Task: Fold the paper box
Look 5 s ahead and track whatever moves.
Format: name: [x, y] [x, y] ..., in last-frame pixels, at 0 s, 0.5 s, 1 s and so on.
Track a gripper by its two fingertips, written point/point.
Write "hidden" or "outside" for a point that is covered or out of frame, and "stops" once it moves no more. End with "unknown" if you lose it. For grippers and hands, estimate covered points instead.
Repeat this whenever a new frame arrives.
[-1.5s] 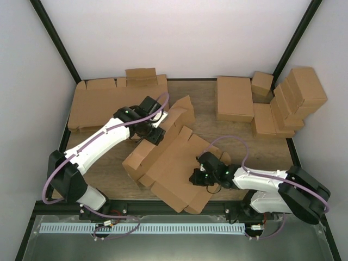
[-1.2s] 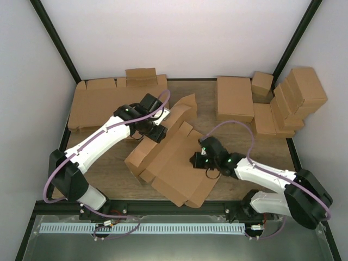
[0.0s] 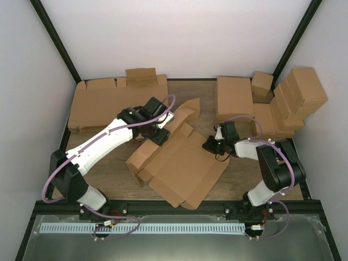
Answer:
robot's right gripper: [203, 146]/[203, 146] [202, 136]/[204, 136] [199, 126]/[203, 126] [195, 127]/[201, 126] [192, 130]/[198, 131] [189, 128]/[193, 129] [180, 135]/[184, 135] [179, 137]/[183, 136] [181, 138]/[185, 137] [192, 122]/[198, 121] [192, 109]/[197, 108]

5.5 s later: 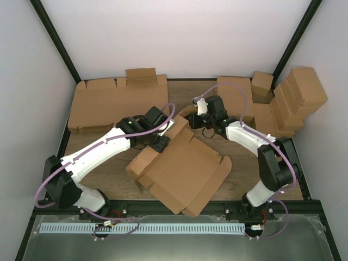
robot's right gripper: [185, 119]/[186, 118] [184, 124]/[186, 124] [196, 128]/[202, 127] [197, 145]/[203, 145] [201, 144]/[203, 144] [200, 142]/[202, 142] [201, 140]/[205, 140] [202, 124]/[207, 123] [198, 118]/[209, 116] [196, 120]/[207, 116] [197, 118]/[209, 114]

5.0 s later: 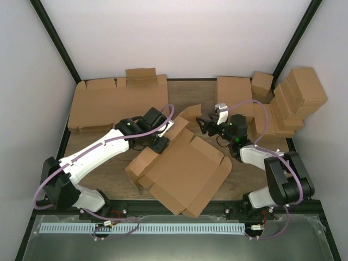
brown cardboard box: [177, 165] [178, 166] [178, 166] [179, 166] [180, 165] [179, 170] [180, 174] [181, 175] [182, 176] [183, 178] [183, 180]
robot's left gripper: [157, 138]/[167, 146] [158, 139]/[168, 146] [157, 139]/[167, 146] [157, 138]/[166, 145] [156, 136]/[165, 142] [155, 139]/[165, 145] [158, 142]/[167, 149] [163, 144]/[172, 153] stops
robot's right gripper: [197, 118]/[209, 114] [198, 118]/[209, 112] [194, 113]/[201, 105] [197, 111]/[197, 111] [192, 110]/[193, 109] [191, 120]/[191, 120] [193, 129]/[193, 129] [187, 141]/[192, 139] [188, 149]/[198, 145] [198, 137]/[210, 133] [202, 122]/[209, 122]

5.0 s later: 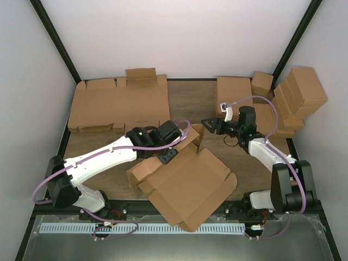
robot's right gripper: [202, 122]/[208, 121] [198, 124]/[203, 122] [196, 132]/[200, 128] [197, 137]/[204, 131] [203, 143]/[212, 137] [210, 131]/[222, 128] [211, 140]/[218, 141] [199, 149]/[206, 146] [194, 148]/[201, 144] [194, 146]/[200, 143] [195, 142]/[197, 141]

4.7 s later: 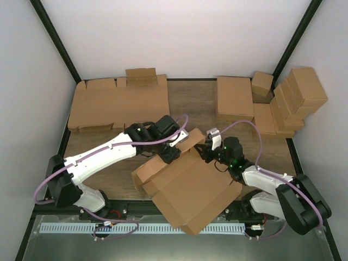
brown cardboard box: [186, 183] [186, 183] [184, 182] [183, 182] [183, 181] [182, 180] [181, 179] [180, 174] [177, 154] [176, 139] [176, 140]
robot's left gripper: [171, 148]/[179, 156] [170, 147]/[178, 155] [170, 144]/[181, 155] [167, 138]/[182, 151] [165, 136]/[181, 149] [165, 140]/[179, 152] [160, 134]/[176, 146] [150, 122]/[170, 133] [127, 121]/[147, 125] [130, 155]/[148, 152] [127, 150]/[145, 148]
robot's right gripper: [194, 145]/[199, 142] [195, 140]/[195, 140] [196, 139]/[196, 139] [196, 139]/[197, 139] [196, 139]/[197, 139] [194, 140]/[198, 138] [194, 139]/[199, 137] [200, 132]/[201, 132] [213, 120]/[214, 120] stops

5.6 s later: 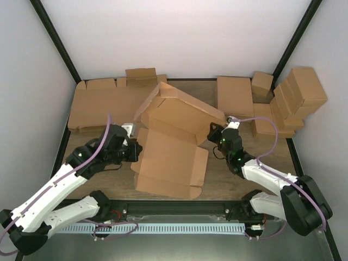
brown cardboard box: [175, 140] [167, 138] [161, 141] [160, 143] [163, 142] [167, 142] [169, 142] [173, 144] [178, 145] stops
robot's left gripper: [141, 148]/[141, 148] [139, 139]/[140, 139] [135, 140]/[136, 140] [135, 141]/[136, 141] [138, 139]/[139, 139] [143, 136]/[144, 136] [145, 137]/[146, 138] [150, 137]/[154, 138] [154, 134]/[162, 136] [149, 125]/[168, 129] [123, 105]/[141, 101]
robot's right gripper: [212, 123]/[212, 124] [203, 133]/[214, 138] [199, 142]/[214, 143] [191, 137]/[207, 132] [199, 123]/[210, 122] [211, 102]/[220, 105] [205, 104]/[211, 107] [203, 108]/[208, 109] [206, 106]/[214, 108] [213, 112]/[226, 113] [217, 116]/[229, 118]

